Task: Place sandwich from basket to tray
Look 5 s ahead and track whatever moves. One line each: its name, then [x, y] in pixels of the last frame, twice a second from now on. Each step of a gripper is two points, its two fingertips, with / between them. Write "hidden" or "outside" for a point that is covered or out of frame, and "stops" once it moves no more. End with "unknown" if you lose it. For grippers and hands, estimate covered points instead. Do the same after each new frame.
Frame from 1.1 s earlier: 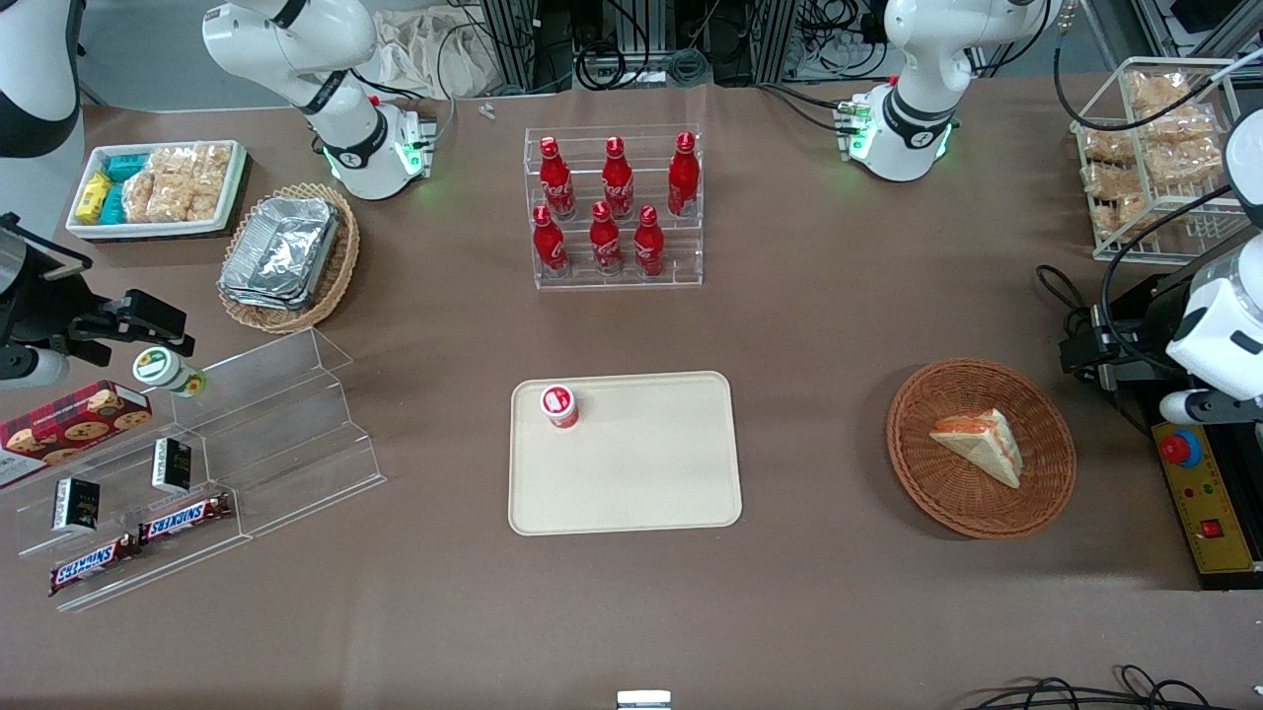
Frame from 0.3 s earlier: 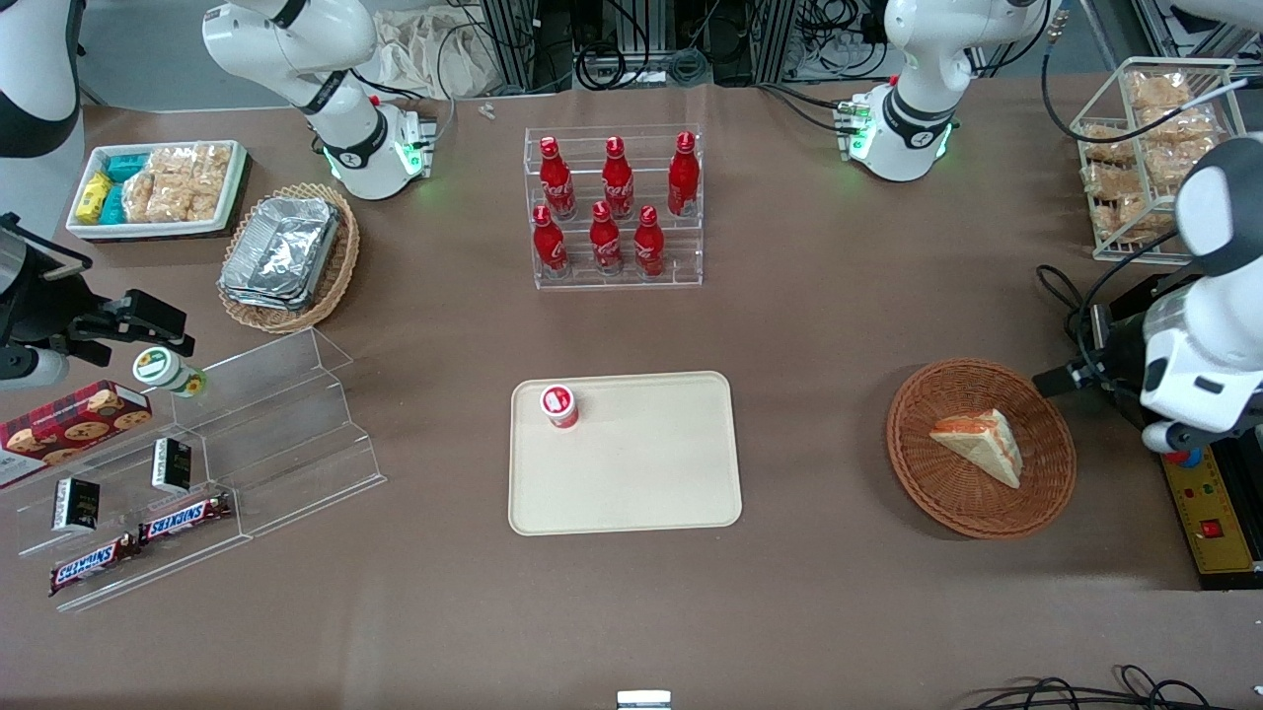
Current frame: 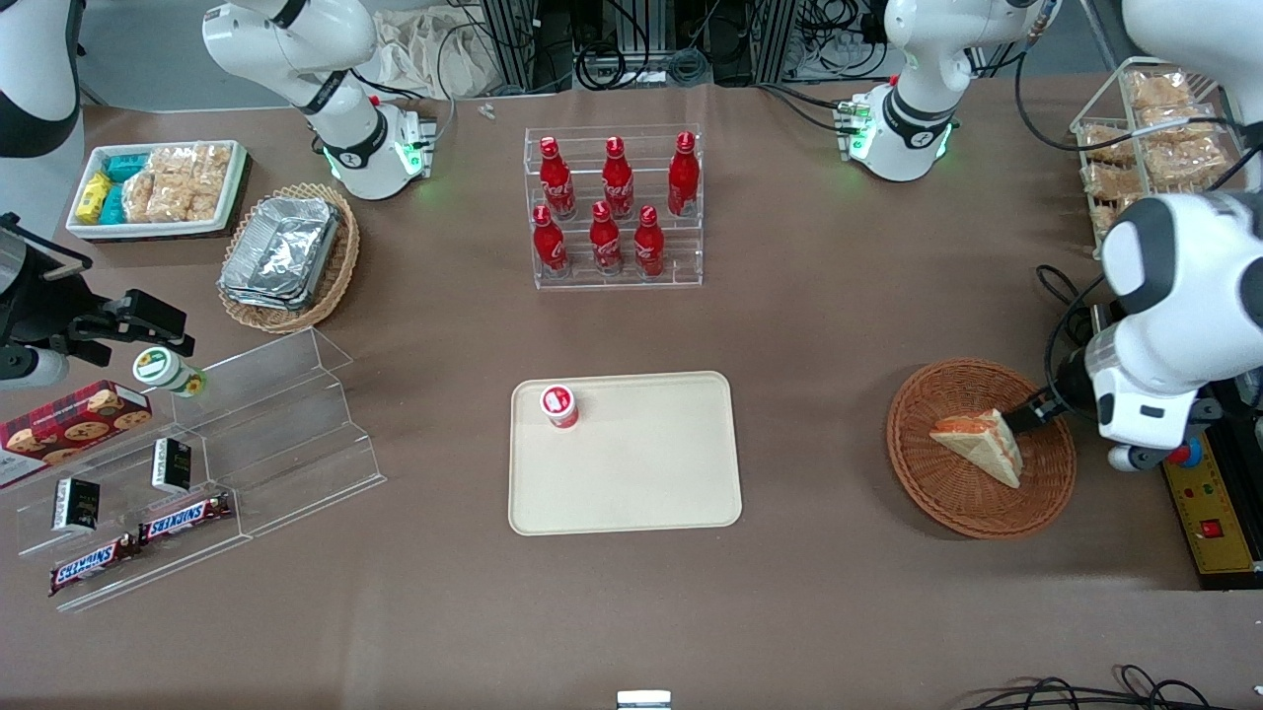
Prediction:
triangular sandwich: [981, 444] [981, 444] [981, 444] [981, 444] [983, 447] [1008, 434] [931, 405] [813, 420] hidden hidden hidden
gripper: [1011, 424]/[1059, 390] [984, 448]/[1015, 406] [985, 451]/[1012, 408] [976, 455]/[993, 422] [981, 453]/[990, 436] [1007, 437]/[1014, 426] [926, 405]/[937, 396] [759, 425]/[772, 421] [712, 426]/[723, 424] [705, 420]/[716, 418] [694, 426]/[727, 420]

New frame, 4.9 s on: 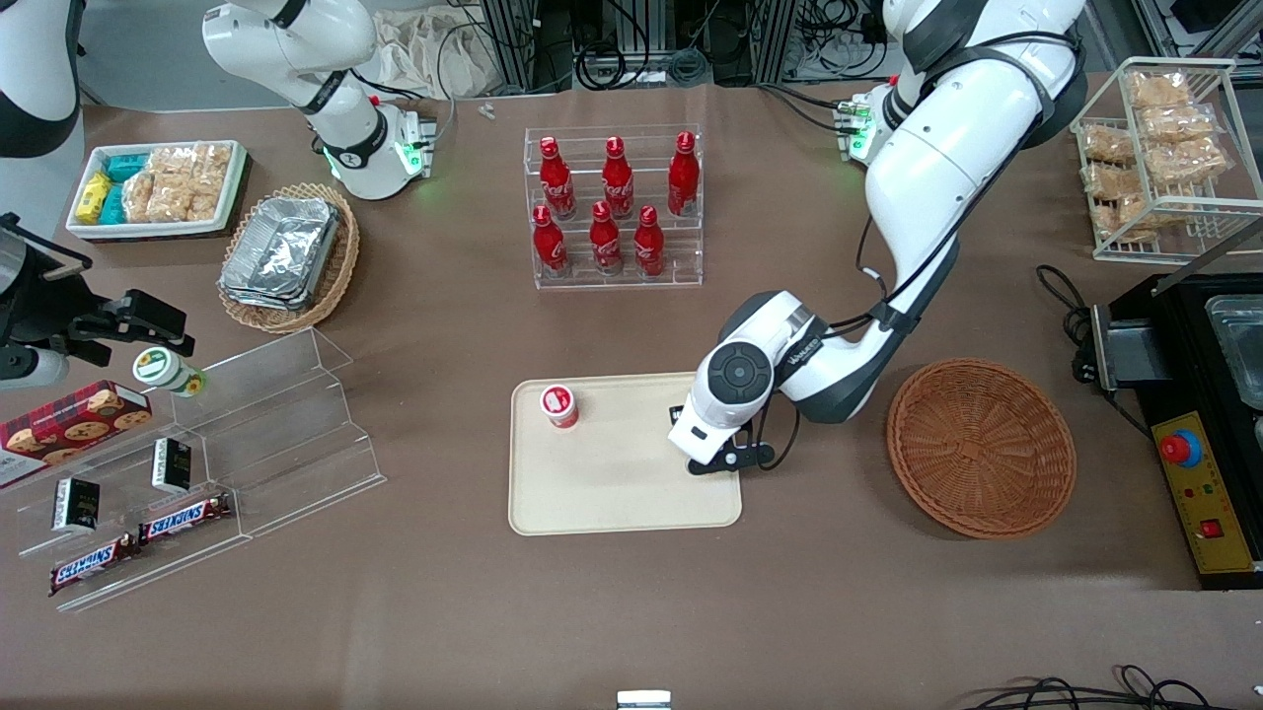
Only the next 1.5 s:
gripper: [696, 424]/[725, 418] [718, 462]/[772, 443] [852, 449]/[916, 429] [1013, 396]/[1085, 386]

